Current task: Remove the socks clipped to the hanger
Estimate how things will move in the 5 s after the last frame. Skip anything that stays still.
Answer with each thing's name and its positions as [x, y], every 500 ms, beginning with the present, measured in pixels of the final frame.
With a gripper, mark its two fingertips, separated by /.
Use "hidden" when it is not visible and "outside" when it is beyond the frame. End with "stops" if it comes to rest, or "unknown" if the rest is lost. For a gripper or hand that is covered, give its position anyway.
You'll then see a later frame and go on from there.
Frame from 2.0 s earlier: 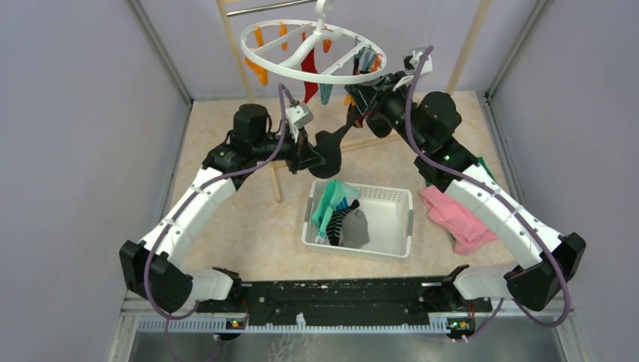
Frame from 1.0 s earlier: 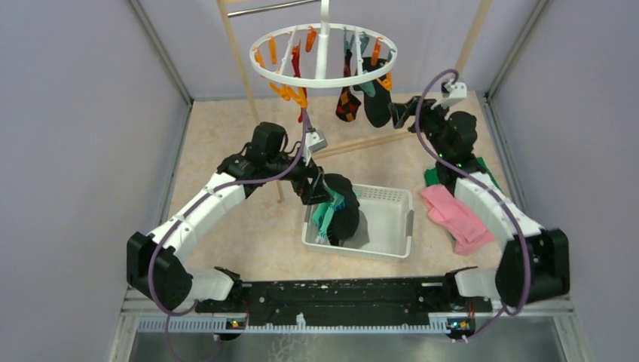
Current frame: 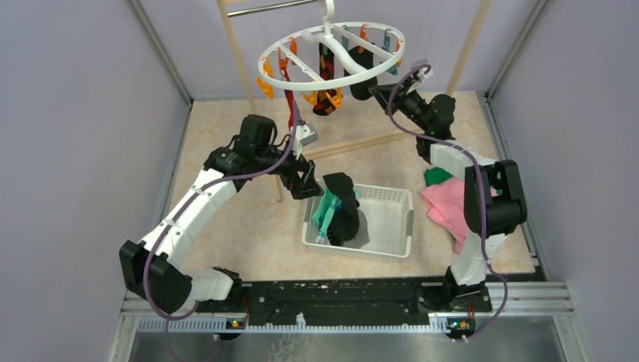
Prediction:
black sock: [342, 208] [342, 208] [342, 208] [346, 212] [350, 218] [361, 223] [370, 221] stops
red sock with bear face: [290, 96] [286, 104] [289, 118] [288, 121] [288, 115] [287, 112] [289, 105] [288, 105] [292, 103] [303, 124] [296, 150]
argyle sock: [326, 84] [317, 83] [308, 86] [307, 88] [309, 85] [314, 87] [319, 80] [322, 81] [328, 81] [335, 89] [297, 80]
black sock: [360, 72] [351, 70] [342, 71] [340, 72] [343, 68] [349, 72] [355, 71] [361, 77] [365, 76] [368, 83] [331, 70]
teal sock: [326, 212] [326, 212] [326, 212] [329, 212] [330, 215] [341, 220] stops
robot's left gripper: [312, 171]/[323, 192] [294, 167]/[308, 186] [285, 164]/[300, 183] [261, 144]/[281, 162] [253, 134]/[276, 152] [251, 129]/[275, 145] [249, 126]/[273, 141] [232, 124]/[256, 136] stops
robot's right gripper: [370, 88]/[370, 87] [368, 135]/[383, 127] [337, 191]/[344, 185] [358, 210]/[363, 208] [328, 195]/[334, 192] [356, 218]/[362, 216] [330, 172]/[349, 162] [282, 130]/[302, 117] [288, 103]/[289, 103] [297, 132]/[297, 132] [287, 164]/[287, 164]

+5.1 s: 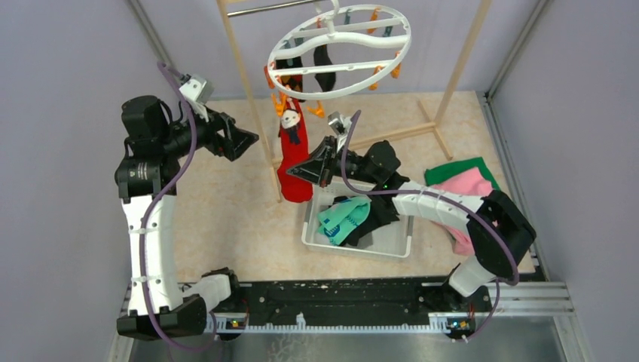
white round clip hanger: [339, 51] [340, 50] [341, 49] [342, 50] [342, 49] [342, 50] [341, 50] [344, 48] [347, 47] [350, 47] [354, 47]
red sock with bear face: [294, 153] [317, 165] [313, 168] [314, 170] [318, 171] [321, 168] [321, 169] [334, 180] [358, 203] [375, 222] [378, 221]
argyle sock: [290, 78] [281, 115] [284, 108] [282, 113] [291, 124] [286, 117] [288, 120] [289, 122] [292, 128] stops
black sock: [324, 67] [288, 72] [296, 70] [290, 72] [292, 78] [292, 78] [290, 78] [293, 78] [297, 79] stops
robot's left gripper: [235, 120]/[257, 135] [257, 123]/[272, 137] [291, 121]/[303, 135] [299, 105]/[307, 118] [307, 109]/[312, 117] [312, 114]/[315, 119] [311, 104]/[313, 109] [312, 105]/[312, 106] [329, 110]/[330, 111] [330, 111]/[331, 112] [336, 111]/[337, 112]
robot's right gripper: [286, 169]/[286, 168] [308, 179]/[308, 179] [305, 182]/[305, 181] [307, 185]/[307, 184] [312, 183]/[312, 183] [317, 180]/[316, 180] [317, 181]/[316, 181] [316, 182]/[316, 182] [346, 194]/[351, 192] [357, 228]/[382, 217] [362, 197]/[389, 182]

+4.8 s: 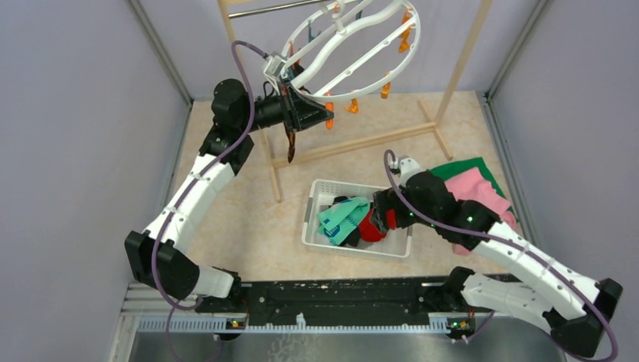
white round clip hanger: [350, 47] [358, 46] [361, 45] [366, 43] [361, 44] [355, 47] [353, 46] [340, 46] [346, 47] [344, 49] [340, 50]
argyle sock: [291, 124] [302, 128] [303, 120] [304, 116] [301, 126] [310, 144] [334, 165] [335, 175] [325, 177] stops
black sock: [298, 80] [305, 78] [309, 79] [317, 79] [302, 83] [293, 93] [311, 107] [314, 120] [298, 113] [306, 120] [298, 118]
robot's left gripper: [332, 111]/[333, 112] [338, 110]/[339, 111] [340, 108]/[341, 109] [336, 106]/[345, 117] [310, 121]/[320, 143] [278, 116]/[297, 147] [290, 128]/[306, 152] [308, 127]/[322, 141] [313, 134]/[324, 147] [315, 150]/[324, 162] [324, 157]/[326, 163]
robot's right gripper: [371, 218]/[398, 206] [329, 178]/[352, 158] [280, 138]/[304, 121] [296, 125]/[296, 124] [289, 132]/[290, 131] [300, 147]/[301, 146] [337, 166]/[337, 165] [326, 177]/[326, 176] [316, 181]/[316, 180] [316, 189]/[316, 188] [317, 192]/[317, 191]

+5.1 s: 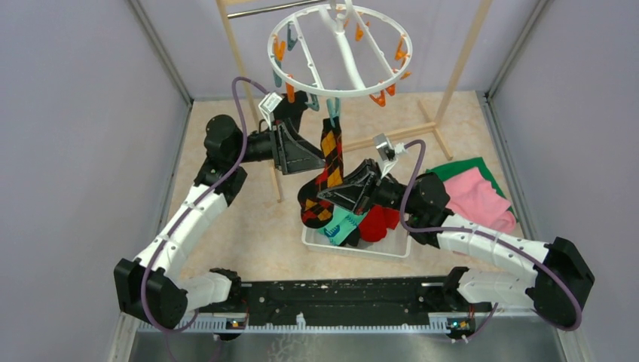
argyle sock: [323, 178] [323, 180] [321, 178] [328, 155] [329, 165] [329, 162] [329, 162] [335, 176] [347, 212] [347, 231] [347, 231]
black sock: [293, 116] [301, 118] [299, 114] [300, 117] [296, 114] [297, 115] [301, 117] [295, 118] [311, 117] [305, 122] [324, 127]
robot's left gripper: [325, 155]/[325, 162] [327, 152]/[326, 158] [330, 150]/[330, 150] [331, 145]/[331, 145] [332, 146]/[332, 146] [332, 145]/[332, 145] [332, 145]/[332, 145] [337, 166]/[337, 166] [354, 192]/[357, 216] [316, 164]/[325, 191] [299, 133]/[314, 153]
robot's right gripper: [317, 192]/[317, 191] [316, 192]/[316, 192] [311, 193]/[312, 184] [342, 150]/[357, 138] [321, 118]/[340, 112] [320, 108]/[334, 103] [324, 101]/[326, 100] [328, 96]/[331, 95] [337, 92]/[340, 91] [347, 97]/[349, 96] [358, 97]/[361, 96]

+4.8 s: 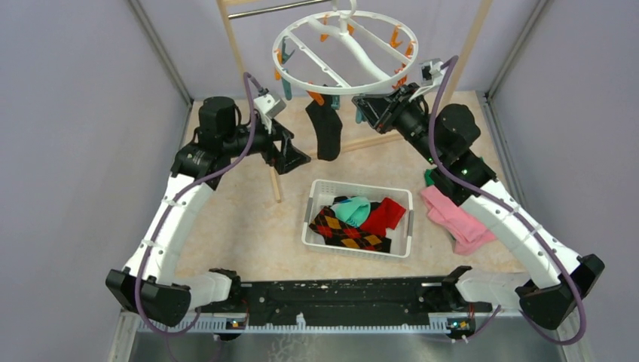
black sock: [324, 127] [323, 127] [320, 130] [323, 135] [332, 141] [330, 139] [328, 150] [332, 152] [331, 139] [328, 141] [322, 147]
robot's left gripper: [294, 136]/[310, 157] [310, 126]/[321, 140] [316, 125]/[316, 125] [322, 131]/[322, 131] [335, 138]/[335, 138] [336, 136]/[337, 137] [328, 140]/[329, 142] [335, 140]/[335, 140] [334, 136]/[337, 139] [309, 114]/[328, 127] [300, 102]/[323, 111]
robot's right gripper: [356, 97]/[359, 96] [359, 100]/[362, 99] [357, 106]/[370, 101] [347, 150]/[369, 138] [320, 178]/[342, 156] [330, 146]/[330, 145] [339, 150]/[340, 149] [324, 166]/[350, 147] [325, 151]/[327, 150] [323, 149]/[323, 148] [318, 155]/[318, 155]

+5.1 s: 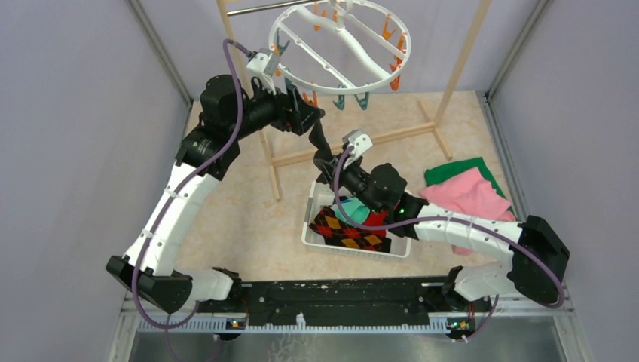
black sock: [321, 149] [320, 150] [316, 153] [309, 153] [307, 151] [307, 151] [312, 159] stops
robot's left gripper: [300, 102]/[323, 111] [306, 96]/[326, 104] [311, 95]/[330, 103] [311, 98]/[329, 105] [315, 97]/[322, 99] [317, 94]/[321, 96] [306, 111]/[328, 125] [307, 151]/[322, 168] [318, 158]/[319, 160] stops
robot's right gripper: [315, 158]/[316, 157] [312, 161]/[313, 160] [305, 164]/[306, 164] [299, 165]/[300, 165] [297, 167]/[298, 167] [296, 168]/[297, 168] [299, 172]/[299, 172] [300, 179]/[300, 178] [300, 180]/[301, 179] [314, 174]/[336, 155] [304, 116]/[332, 105]

